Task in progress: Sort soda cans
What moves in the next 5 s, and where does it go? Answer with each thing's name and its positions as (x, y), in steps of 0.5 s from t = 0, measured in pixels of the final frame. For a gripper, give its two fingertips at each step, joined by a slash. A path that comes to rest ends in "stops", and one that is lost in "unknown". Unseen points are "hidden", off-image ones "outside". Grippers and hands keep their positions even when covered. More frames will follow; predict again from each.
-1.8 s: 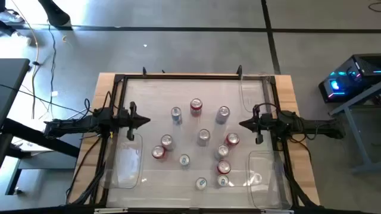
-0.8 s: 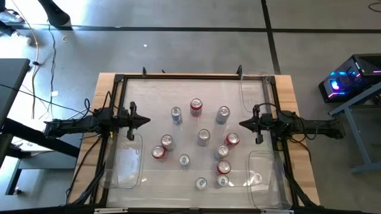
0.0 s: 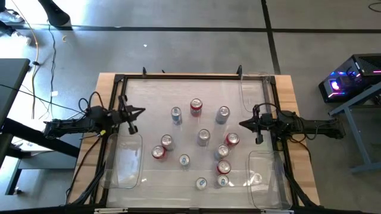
robot's left gripper: (145, 109)/(145, 109) (143, 109)/(143, 109) (141, 115)/(141, 115) (162, 119)/(162, 119) (163, 119)/(162, 126) (163, 131)/(160, 145) (150, 142)/(149, 153) (150, 145)/(148, 155) (158, 151)/(155, 161) (160, 153)/(156, 161) (162, 149)/(158, 158)

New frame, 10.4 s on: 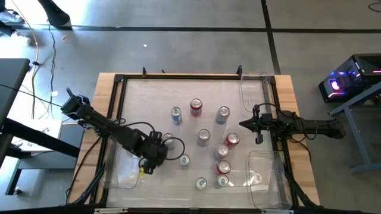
robot's left gripper: (162, 148)/(159, 161) (152, 141)/(155, 154) (131, 151)/(140, 162) (109, 167)/(121, 174) (107, 167)/(118, 174) (111, 169)/(121, 179) (105, 171)/(115, 182) (144, 142)/(148, 158) (183, 94)/(182, 109) (197, 93)/(195, 106) (198, 98)/(196, 110)

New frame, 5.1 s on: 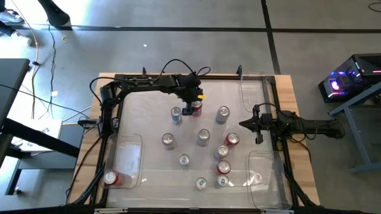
red soda can: (196, 108) (196, 108) (183, 117) (152, 139) (129, 162) (126, 172) (128, 177) (128, 180) stops
robot's left gripper: (198, 99)/(196, 111) (198, 101)/(197, 112) (192, 96)/(191, 110) (152, 138)/(149, 153) (129, 155)/(131, 169) (128, 166)/(129, 179) (131, 170)/(132, 184) (126, 170)/(128, 185) (127, 169)/(128, 184) (155, 122)/(161, 140) (174, 111)/(180, 126)

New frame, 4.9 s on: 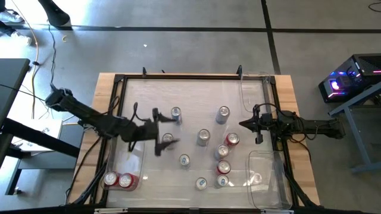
red soda can: (232, 140) (232, 140) (232, 140) (232, 140) (232, 140) (232, 136) (224, 131) (184, 143) (169, 172) (172, 167) hidden
robot's left gripper: (178, 119)/(181, 136) (168, 105)/(174, 120) (165, 99)/(172, 111) (168, 101)/(173, 115) (168, 101)/(173, 115) (168, 101)/(173, 115) (167, 101)/(173, 115) (159, 108)/(161, 125) (155, 120)/(155, 136) (153, 131)/(153, 146) (153, 136)/(153, 151)
robot's right gripper: (239, 123)/(239, 123) (249, 115)/(249, 115) (236, 116)/(236, 110) (228, 141)/(229, 128) (233, 145)/(232, 132) (230, 143)/(230, 132) (227, 127)/(229, 115) (189, 153)/(186, 139) (172, 174)/(168, 162) (175, 171)/(172, 160) (178, 168)/(174, 156)

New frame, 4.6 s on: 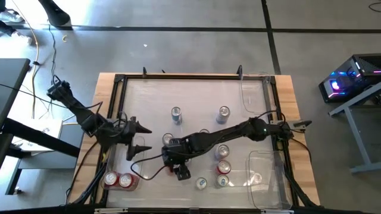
robot's left gripper: (152, 133)/(152, 148) (153, 137)/(153, 152) (153, 139)/(153, 154) (163, 153)/(160, 170) (168, 149)/(167, 165) (170, 149)/(169, 164) (170, 145)/(169, 161) (163, 141)/(162, 156) (171, 154)/(168, 169) (170, 146)/(169, 161) (164, 144)/(163, 160)
robot's right gripper: (174, 171)/(172, 159) (177, 168)/(174, 156) (170, 170)/(167, 156) (174, 160)/(173, 145) (175, 156)/(175, 142) (175, 150)/(178, 136) (176, 155)/(177, 141) (176, 158)/(177, 144) (174, 155)/(176, 142) (177, 160)/(178, 146) (177, 160)/(178, 146)

